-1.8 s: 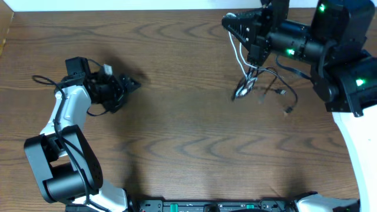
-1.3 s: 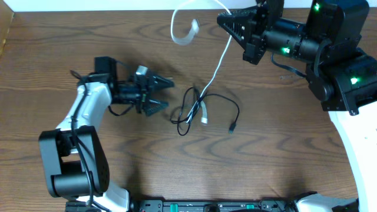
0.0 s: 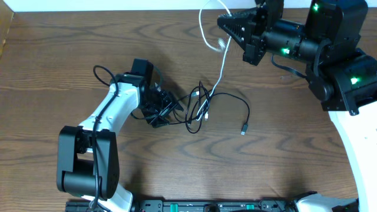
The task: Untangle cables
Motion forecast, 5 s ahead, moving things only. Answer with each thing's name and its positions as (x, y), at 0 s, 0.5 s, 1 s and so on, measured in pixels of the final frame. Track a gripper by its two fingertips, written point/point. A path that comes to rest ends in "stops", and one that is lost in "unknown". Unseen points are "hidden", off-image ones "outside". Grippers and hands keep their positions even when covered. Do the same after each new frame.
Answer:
white cable: (216, 62) (217, 62) (219, 62) (228, 74) (238, 85) (230, 90) (211, 97) (208, 98) stops
long black cable: (210, 108) (213, 108) (217, 107) (214, 110) (201, 110) (193, 110) (191, 112) stops
black cable with silver plug: (188, 112) (191, 112) (194, 112) (185, 115) (168, 116) (158, 114) (154, 112) stops
robot's left gripper: (170, 122)/(183, 110) (186, 131)/(201, 118) (199, 113)/(201, 111) (163, 115)/(164, 115) (126, 115)/(126, 115) (119, 116)/(120, 116) (132, 108)/(139, 102) (147, 97)/(157, 93) (153, 98)/(162, 94) stops
robot's right gripper: (220, 22)/(220, 22) (220, 22)/(220, 22) (220, 23)/(220, 23) (244, 34)/(244, 34) (292, 46)/(292, 46) (305, 54)/(321, 55) (268, 61)/(277, 61) (217, 87)/(222, 88) (184, 108)/(190, 109) (185, 118)/(190, 119) (187, 116)/(187, 116)

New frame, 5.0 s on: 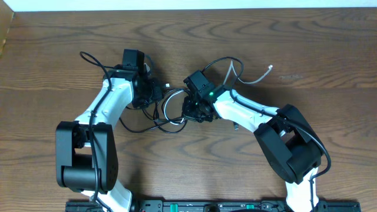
white cable: (207, 96) (200, 87) (197, 88) (211, 87) (223, 92) (223, 92) (221, 93) (217, 93) (224, 90) (227, 92) (227, 96)
long black cable: (190, 110) (186, 97) (191, 92) (207, 86) (219, 101) (219, 101) (217, 99) (210, 84) (213, 68) (217, 68) (219, 68)
black cable with silver plug: (153, 112) (160, 112) (168, 111) (197, 107) (209, 115) (209, 115) (207, 114) (202, 109) (211, 105) (219, 111) (220, 113)
robot's left gripper: (155, 100)/(164, 96) (167, 97)/(177, 93) (160, 97)/(172, 93) (150, 100)/(164, 94) (149, 101)/(164, 94) (149, 100)/(164, 93) (149, 100)/(164, 93) (149, 100)/(165, 93) (172, 95)/(185, 94) (187, 90)/(194, 91) (190, 92)/(199, 93)
robot's right gripper: (187, 116)/(187, 116) (185, 93)/(185, 93) (191, 77)/(191, 77) (206, 33)/(206, 33) (220, 48)/(236, 43) (226, 86)/(254, 82) (223, 101)/(227, 100) (204, 57)/(204, 57) (205, 28)/(205, 28) (203, 12)/(203, 12) (211, 4)/(211, 4)

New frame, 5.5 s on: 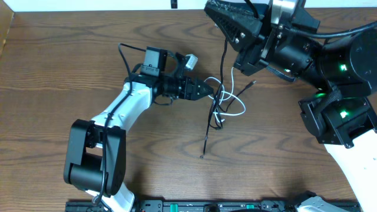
white cable: (227, 100) (228, 101) (229, 102) (226, 101) (226, 98) (236, 100) (237, 100) (239, 100) (240, 101) (233, 101) (182, 90)
long black cable: (220, 68) (221, 68) (221, 68) (227, 72) (250, 82) (268, 85) (268, 84) (265, 79) (259, 72) (255, 73) (246, 83)
black cable with silver plug: (221, 115) (220, 113) (220, 112) (217, 111) (222, 112) (236, 115) (237, 115) (237, 115) (237, 115) (225, 117) (179, 107)
robot's left gripper: (204, 90)/(213, 91) (211, 97)/(222, 99) (216, 100)/(228, 103) (205, 102)/(219, 101) (137, 98)/(153, 91) (147, 109)/(158, 102) (202, 99)/(217, 95) (220, 96)/(238, 92) (224, 99)/(244, 94) (230, 103)/(231, 103) (172, 92)/(172, 92)
robot's right gripper: (210, 8)/(210, 8) (211, 7)/(211, 7) (212, 6)/(212, 6) (212, 8)/(212, 8) (280, 1)/(280, 1) (286, 5)/(286, 5) (277, 15)/(277, 15) (269, 21)/(269, 21) (246, 34)/(246, 34) (246, 35)/(246, 35) (277, 40)/(277, 40)

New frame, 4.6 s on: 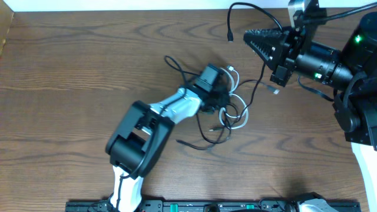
white cable: (232, 101) (170, 87) (146, 90) (133, 99) (139, 115) (142, 114) (145, 112) (145, 111) stops
long black cable: (254, 74) (244, 85) (260, 89) (273, 100) (275, 122) (268, 127) (261, 132) (258, 127) (256, 124) stops
black cable with silver plug: (221, 118) (168, 105) (153, 101) (138, 105) (128, 119) (131, 121) (134, 122) stops
robot's left gripper: (223, 101)/(224, 101) (159, 92)/(160, 91) (117, 99)/(118, 98) (99, 104)/(100, 103) (88, 110)/(89, 109) (102, 104)/(102, 103) (124, 99)/(124, 98) (119, 105)/(128, 95) (126, 98)/(138, 87) (148, 131)/(159, 121) (160, 139)/(167, 127)
robot's right gripper: (246, 37)/(246, 37) (293, 42)/(293, 42) (357, 52)/(357, 52) outside outside (362, 74)/(362, 74) (330, 78)/(337, 84) (308, 73)/(332, 85) (268, 74)/(290, 83) (232, 93)/(254, 96) (211, 102)/(233, 100)

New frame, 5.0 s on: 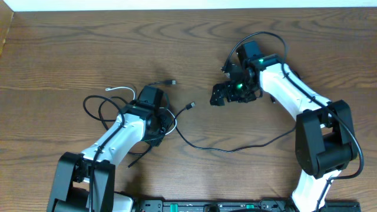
white cable: (147, 110) (151, 102) (152, 92) (152, 88) (151, 88) (153, 89) (157, 88) (158, 90) (158, 88) stops
long black cable: (256, 124) (257, 124) (252, 117) (250, 114) (250, 114) (250, 114) (252, 114) (252, 112) stops
black cable with silver plug: (134, 121) (143, 112) (152, 103) (156, 100) (156, 100) (156, 100) (163, 97) stops
robot's left gripper: (160, 139)/(167, 127) (170, 120)/(171, 119) (161, 85)/(161, 84) (158, 90)/(159, 89) (163, 91)/(164, 91) (175, 93)/(175, 92) (183, 90)/(184, 90) (176, 92)/(177, 92) (171, 89)/(172, 89) (164, 79)/(165, 79) (160, 78)/(160, 77)
robot's right gripper: (211, 102)/(233, 100) (209, 105)/(225, 102) (193, 106)/(209, 100) (193, 92)/(201, 93) (187, 91)/(193, 95) (183, 91)/(190, 95) (182, 91)/(189, 95) (185, 89)/(185, 89) (184, 92)/(191, 93) (187, 122)/(202, 114) (188, 116)/(199, 106)

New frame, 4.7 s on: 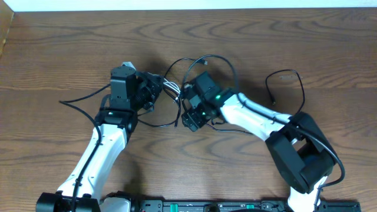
white cable: (157, 86) (157, 85) (157, 84) (157, 85) (158, 90) (160, 95) (164, 100) (173, 101) (168, 108) (166, 107) (165, 107)
long black cable: (252, 110) (252, 110) (251, 110) (249, 109) (237, 105) (229, 101) (227, 98) (227, 104) (230, 97) (223, 115) (223, 115)
robot's left gripper: (161, 78)/(161, 78) (160, 77)/(161, 76) (159, 76)/(159, 76) (159, 76)/(159, 75) (161, 81)/(161, 80) (160, 91)/(160, 90) (158, 108)/(164, 89) (168, 97)/(181, 81) (161, 96)/(173, 80) (154, 99)/(165, 81) (151, 100)/(161, 82)
robot's right gripper: (184, 123)/(198, 111) (190, 115)/(198, 108) (189, 116)/(190, 115) (182, 112)/(182, 112) (165, 104)/(165, 104) (172, 99)/(172, 99) (208, 78)/(208, 78) (182, 87)/(182, 87) (190, 69)/(190, 69) (185, 83)/(196, 77) (170, 101)/(178, 95)

